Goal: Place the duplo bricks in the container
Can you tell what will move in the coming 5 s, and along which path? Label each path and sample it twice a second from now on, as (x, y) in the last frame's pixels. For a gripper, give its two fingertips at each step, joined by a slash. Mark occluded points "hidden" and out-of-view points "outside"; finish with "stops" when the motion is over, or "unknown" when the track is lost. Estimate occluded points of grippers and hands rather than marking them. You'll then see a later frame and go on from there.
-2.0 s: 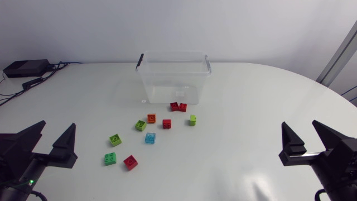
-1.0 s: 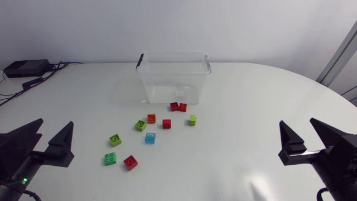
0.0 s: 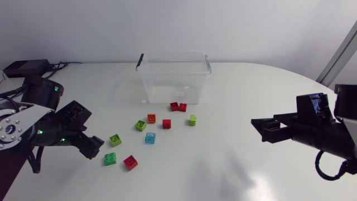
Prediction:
green duplo brick: (110, 159) (110, 159) (113, 162) (114, 159) (117, 128) (131, 90) (150, 66) (159, 65) (162, 79) (163, 88) (163, 88)
lime duplo brick: (192, 120) (192, 120) (192, 120) (192, 120) (192, 120) (193, 122) (193, 126) (192, 111) (191, 82) (190, 58) (191, 82)
robot's left gripper: (87, 133)/(105, 148) (102, 151)/(108, 172) (111, 162)/(112, 176) (115, 162)/(115, 171) (115, 130)/(116, 140) (132, 89)/(135, 96) (153, 59)/(157, 65) (154, 59)/(163, 71) (136, 76)/(142, 98) (131, 132)/(129, 162) (138, 172)/outside
robot's right gripper: (249, 122)/(273, 118) (237, 131)/(255, 123) (213, 137)/(227, 123) (198, 133)/(208, 119) (193, 128)/(200, 115) (190, 128)/(193, 121) (194, 133)/(197, 126) (195, 120)/(198, 113) (193, 77)/(197, 72) (189, 59)/(194, 55) (188, 69)/(199, 61)

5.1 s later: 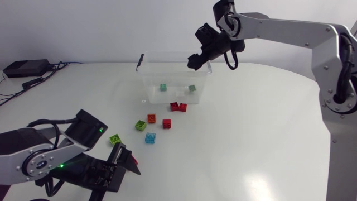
robot's left gripper: (139, 178)/outside outside outside outside (145, 187)/outside (131, 164)/(119, 189) (123, 163)/(112, 188) (112, 163)/(99, 189) (134, 183)/outside (115, 180)/outside (104, 176)/outside
robot's right gripper: (188, 67)/(201, 59) (197, 72)/(212, 61) (192, 105)/(206, 90) (181, 127)/(193, 110) (182, 155)/(191, 133) (196, 199)/(196, 170) outside outside outside/(170, 186) outside outside

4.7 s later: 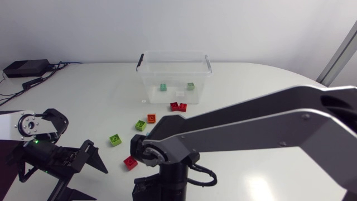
green duplo brick: hidden hidden hidden (167, 183) (170, 175) (172, 170) (172, 170) (170, 170) (165, 169) hidden hidden
robot's left gripper: (109, 177)/outside (98, 173)/outside (99, 172)/outside (110, 170)/outside (105, 167)/(93, 198) (104, 167)/(92, 197) (103, 168)/(91, 198) (102, 167)/(90, 198) (101, 168)/(89, 198) (100, 168)/(89, 199) (121, 156)/(119, 181)
robot's right gripper: outside outside (156, 193)/(156, 191) outside/(162, 181) (163, 195)/(172, 172) (165, 177)/(176, 156) (168, 183)/(178, 163) (169, 180)/(175, 169) (163, 181)/(170, 167) (161, 176)/(166, 169) (170, 121)/(176, 116)

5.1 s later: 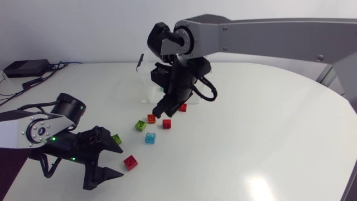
green duplo brick: hidden hidden (181, 64) (181, 86) (179, 95) (177, 93) hidden hidden hidden hidden (176, 94)
red duplo brick: (131, 162) (131, 161) (128, 155) (124, 141) (126, 121) (140, 81) (155, 58) hidden hidden (162, 94) (162, 94)
red duplo brick: (167, 124) (167, 124) (167, 124) (167, 124) (167, 124) (167, 124) (167, 124) (167, 124) (165, 126) (164, 130) (170, 75)
robot's left gripper: (123, 156)/(122, 181) (128, 159)/(134, 178) (130, 162)/(133, 169) (124, 145)/(127, 152) (125, 130)/(128, 137) (140, 83)/(144, 89) (154, 60)/(159, 65) (157, 61)/(164, 67) (151, 61)/(162, 70) (133, 54)/(147, 64) (123, 73)/(137, 87)
robot's right gripper: (170, 116)/(176, 110) (176, 75)/(182, 71) (180, 60)/(186, 57) (179, 76)/(188, 72) (178, 67)/(197, 62) (171, 99)/(191, 91) (164, 119)/(182, 107) (163, 132)/(176, 118) (164, 133)/(174, 121) (167, 132)/(170, 127) (171, 78)/(176, 74)

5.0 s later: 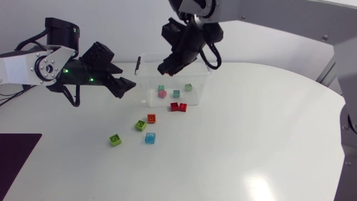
green duplo brick: (176, 94) (176, 94) (173, 91) (170, 89) stops
red duplo brick: (170, 71) (178, 56) (185, 78) (193, 100) (193, 100) hidden hidden hidden hidden hidden (193, 98)
translucent blue duplo brick: (150, 138) (150, 138) (150, 138) (150, 138) (146, 123) (145, 82) (147, 60) (149, 58) (156, 87) (154, 87) (153, 88)
robot's left gripper: (123, 75)/(137, 89) (137, 113)/(147, 131) (145, 133)/(150, 153) (152, 133)/(154, 152) (150, 133)/(150, 140) (146, 80)/(149, 87) (147, 59)/(152, 64) (149, 51)/(154, 55) (151, 52)/(161, 60) (150, 50)/(163, 62) (149, 56)/(163, 67)
robot's right gripper: (172, 74)/(176, 71) (178, 58)/(185, 55) (177, 56)/(196, 48) (182, 87)/(202, 76) (183, 110)/(200, 99) (182, 119)/(199, 109) (182, 115)/(198, 105) (181, 110)/(197, 101) (180, 109)/(195, 100) (182, 112)/(197, 103) (185, 110)/(199, 102)

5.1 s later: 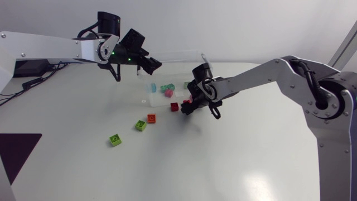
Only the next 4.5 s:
green duplo brick: (164, 89) (164, 89) (164, 88) (163, 88) (160, 92) (154, 99) (149, 105) (148, 106) stops
lime duplo brick: (187, 85) (187, 85) (187, 85) (187, 84) (182, 89) (173, 96) (166, 103) (165, 105) stops
green duplo brick: (171, 87) (171, 87) (171, 87) (170, 86) (167, 91) (163, 99) (159, 107) (159, 108) stops
red duplo brick: (169, 93) (169, 93) (169, 93) (168, 92) (164, 96) (157, 103) (152, 109) stops
red duplo brick: (193, 98) (193, 98) hidden (194, 97) (190, 97) (183, 99) (176, 100) (175, 100) (174, 103) (174, 106)
translucent blue duplo brick: (153, 88) (153, 88) (153, 88) (153, 87) (151, 90) (148, 96) (146, 101) (144, 102) hidden hidden
clear plastic container: (173, 77) (173, 77) (173, 77) (173, 77) (171, 77) (167, 79) (164, 80) (162, 80) (164, 81) (167, 82)
robot's left gripper: (149, 56)/(163, 68) (147, 57)/(161, 69) (147, 60)/(161, 72) (143, 61)/(157, 73) (151, 72)/(163, 87) (151, 66)/(163, 81) (151, 56)/(164, 71) (147, 54)/(161, 69) (146, 57)/(160, 73) (143, 76)/(155, 96)
robot's right gripper: (187, 110)/(202, 102) (186, 110)/(200, 103) (184, 108)/(197, 102) (197, 112)/(203, 109) (199, 78)/(206, 76) (197, 72)/(204, 70) (199, 69)/(206, 67) (199, 80)/(206, 78) (212, 83)/(219, 81) (212, 66)/(219, 65)

